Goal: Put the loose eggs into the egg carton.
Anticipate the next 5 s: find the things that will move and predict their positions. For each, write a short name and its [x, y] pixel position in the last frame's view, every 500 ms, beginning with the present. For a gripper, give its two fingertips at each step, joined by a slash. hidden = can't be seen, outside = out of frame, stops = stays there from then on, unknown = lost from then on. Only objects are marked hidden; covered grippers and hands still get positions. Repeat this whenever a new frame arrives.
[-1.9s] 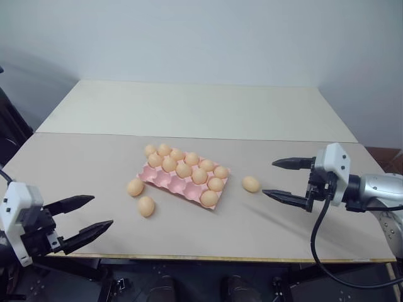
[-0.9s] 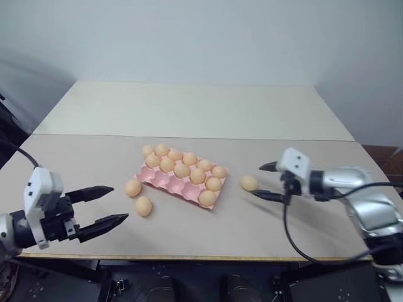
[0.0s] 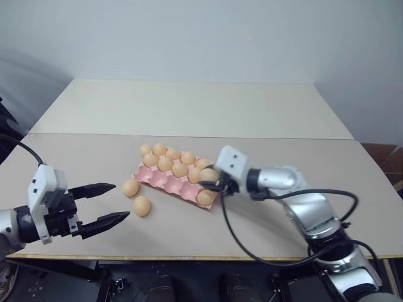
brown egg: [209, 177] [202, 181] [196, 186] [190, 189] stops
brown egg: [142, 206] [142, 206] [143, 206] [143, 206] [139, 203] [146, 177] [168, 182] [172, 183] stops
brown egg: [130, 187] [131, 187] [132, 187] [132, 187] [127, 185] [129, 185] [126, 194] stops
left gripper: [117, 186]/[130, 213] [114, 188]/[129, 214] [112, 190]/[127, 214] [121, 191]/[137, 212] [135, 196]/[149, 209] [142, 172]/[156, 185] [165, 166]/[178, 184] [139, 158]/[153, 180] [97, 169]/[115, 193] [96, 180]/[116, 201] [115, 182]/[132, 198]
right gripper: [205, 167]/[198, 183] [224, 169]/[217, 190] [243, 170]/[237, 197] [258, 171]/[252, 201] [256, 169]/[249, 200] [258, 168]/[251, 199] [258, 165]/[249, 196] [258, 165]/[249, 196] [262, 167]/[254, 198] stops

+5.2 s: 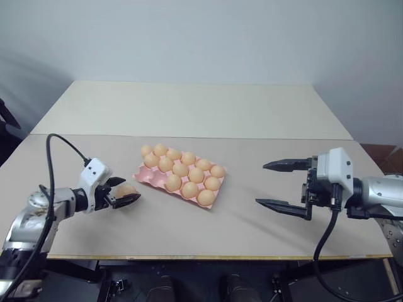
brown egg: [126, 193] [121, 187] [119, 189] [123, 181] [159, 172] [157, 177] stops
left gripper: [126, 180]/[141, 195] [124, 174]/[135, 185] [123, 180]/[134, 192] [125, 172]/[137, 184] [161, 162]/[171, 177] [136, 164]/[147, 186] [96, 173]/[114, 194] [106, 154]/[127, 166] [137, 138]/[152, 136] [145, 138]/[162, 138] [141, 138]/[157, 140]
right gripper: [263, 166]/[255, 200] [268, 147]/[255, 179] [268, 147]/[254, 178] [268, 146]/[253, 177] [266, 145]/[251, 176] [266, 148]/[253, 178] [267, 152]/[256, 181] [264, 149]/[253, 179] [264, 148]/[253, 178] [270, 148]/[258, 179] [269, 148]/[258, 179]

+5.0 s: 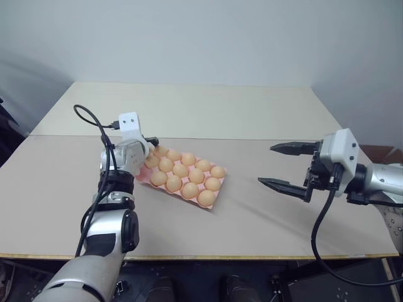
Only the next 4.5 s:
brown egg: [147, 150] [147, 151] [148, 151] [148, 151] [147, 152] [145, 154] [129, 136] [134, 149] [140, 160] [145, 172]
left gripper: [141, 138]/[157, 140] [140, 141]/[157, 140] [142, 140]/[159, 138] [140, 142]/[155, 140] [139, 147]/[154, 144] [139, 150]/[152, 148] [124, 133]/[138, 133] [125, 140]/[139, 148] [126, 145]/[139, 160] [126, 150]/[139, 172]
right gripper: [269, 148]/[258, 179] [268, 149]/[256, 180] [266, 150]/[255, 181] [265, 152]/[254, 183] [265, 151]/[253, 182] [264, 145]/[252, 176] [263, 143]/[250, 174] [263, 146]/[249, 175] stops

